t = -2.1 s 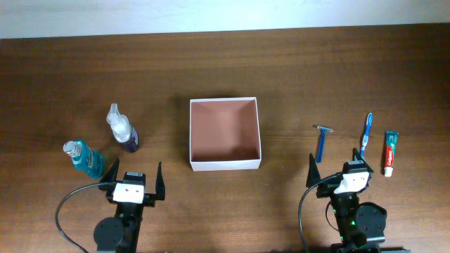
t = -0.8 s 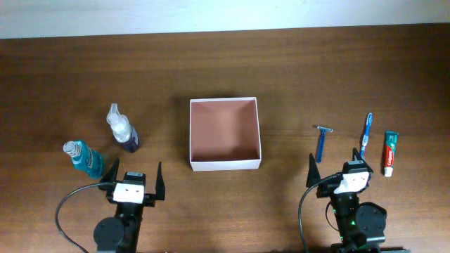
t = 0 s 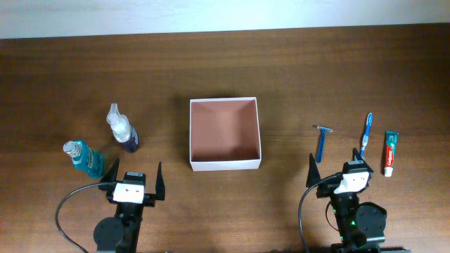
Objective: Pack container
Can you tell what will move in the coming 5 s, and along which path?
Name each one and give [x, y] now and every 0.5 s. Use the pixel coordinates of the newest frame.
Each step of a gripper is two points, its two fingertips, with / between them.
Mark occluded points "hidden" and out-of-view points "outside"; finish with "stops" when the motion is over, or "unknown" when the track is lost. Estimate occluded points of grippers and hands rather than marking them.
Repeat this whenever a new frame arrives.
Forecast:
robot's left gripper: [119, 160]/[158, 164] [119, 160]/[158, 164] [119, 162]/[158, 165] [107, 159]/[149, 161] [113, 157]/[154, 159] [96, 118]/[137, 114] [98, 128]/[135, 121] [106, 127]/[131, 122] [111, 127]/[126, 124] [111, 124]/[125, 121] [113, 123]/[123, 121]
robot's right gripper: [312, 155]/[349, 151] [312, 155]/[349, 151] [310, 157]/[346, 153] [314, 162]/[351, 159] [307, 167]/[342, 167] [307, 170]/[342, 171] [311, 169]/[348, 172] stops

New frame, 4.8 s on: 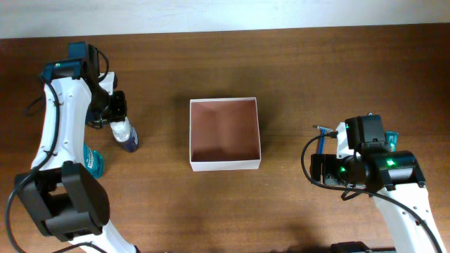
clear pump bottle with dark liquid: [124, 131] [124, 131] [124, 131] [124, 127] [177, 111] [207, 106] [224, 108] [240, 111] [244, 119] stops
robot's left gripper: [113, 123]/[123, 121] [113, 124]/[123, 122] [113, 124]/[123, 122] [115, 119]/[126, 117] [163, 93]/[175, 95] [218, 91]/[229, 93] [239, 99]/[249, 102] [241, 91]/[251, 93] [242, 96]/[250, 98] [247, 101]/[253, 103] [248, 98]/[255, 100]
robot's right gripper: [312, 170]/[348, 173] [312, 171]/[348, 173] [312, 171]/[348, 173] [312, 171]/[348, 173] [322, 171]/[359, 177] [329, 170]/[366, 179] stops

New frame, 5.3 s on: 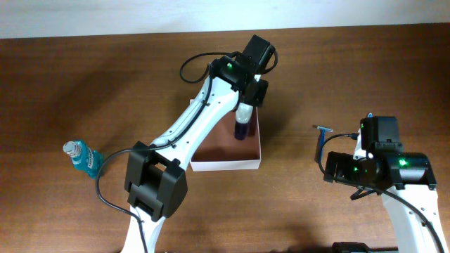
teal mouthwash bottle: [85, 159] [85, 159] [85, 159] [85, 159] [85, 159] [85, 159] [85, 159] [85, 159] [86, 159] [88, 159] [98, 144]
robot's left gripper: [246, 92]/[253, 94] [246, 86]/[253, 88] [238, 87]/[259, 93] [234, 81]/[258, 90] [115, 97]/[151, 93] [52, 140]/[89, 122] [66, 167]/[96, 149] [68, 160]/[92, 147] [73, 156]/[87, 149] [75, 155]/[85, 150] [85, 139]/[97, 135]

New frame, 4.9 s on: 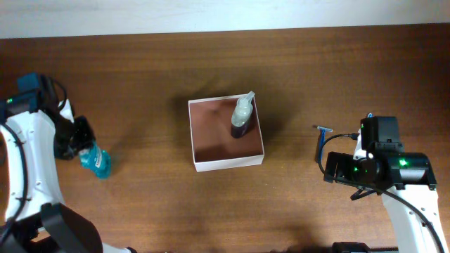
teal mouthwash bottle: [93, 158] [157, 112] [200, 107] [206, 113] stops
robot's left gripper: [81, 152]/[92, 147] [154, 94]/[167, 93] [193, 98]/[203, 97] [197, 104]/[207, 103] [201, 107]/[221, 106] [191, 92]/[218, 93] [99, 107]/[99, 107] [100, 113]/[100, 113] [101, 109]/[101, 109] [101, 109]/[101, 109] [89, 108]/[112, 102]
robot's right gripper: [329, 171]/[367, 180] [329, 171]/[367, 180] [329, 171]/[367, 180] [329, 171]/[367, 180] [329, 171]/[367, 180] [329, 170]/[367, 180] [340, 161]/[340, 161] [297, 145]/[297, 145] [268, 151]/[268, 151] [259, 154]/[259, 154] [295, 142]/[307, 142]

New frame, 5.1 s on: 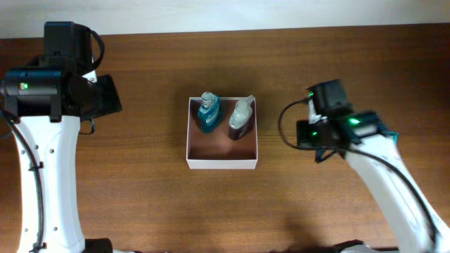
blue razor: [321, 143] [321, 143] [321, 143] [321, 143] [321, 143] [321, 142] [320, 142] [319, 141] hidden hidden [225, 142]
robot's left gripper: [90, 108]/[113, 102] [91, 111]/[115, 105] [91, 109]/[115, 103] [91, 109]/[115, 103] [91, 110]/[115, 104] [91, 110]/[115, 104] [91, 110]/[115, 104] [91, 110]/[115, 104] [55, 121]/[79, 108] [58, 120]/[81, 107] [59, 120]/[82, 107]
robot's right gripper: [300, 135]/[321, 135] [309, 129]/[344, 134] [306, 140]/[334, 149] [302, 142]/[330, 151] [301, 146]/[328, 154] [311, 151]/[320, 154] [315, 152]/[315, 152] [313, 129]/[314, 130] [250, 138]/[250, 138] [232, 149]/[232, 149] [229, 142]/[244, 120]

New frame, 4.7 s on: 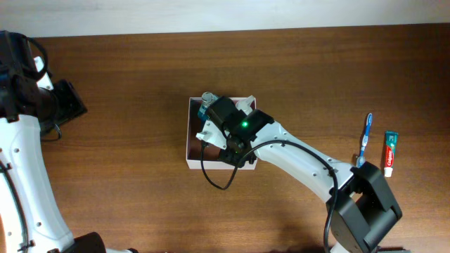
blue and white toothbrush: [365, 141] [365, 141] [364, 141] [362, 141] [351, 137] [307, 124] [264, 111] [241, 123] [222, 142] [218, 149] [218, 153]
robot's right gripper: [229, 158]/[235, 139] [307, 100]/[344, 94] [348, 126]/[375, 138] [339, 135]/[365, 146] [353, 140]/[355, 141] [349, 140]/[349, 140] [280, 113]/[280, 113] [225, 143]/[225, 143] [228, 146]/[229, 141] [230, 132]/[238, 114] [390, 114]/[416, 124]

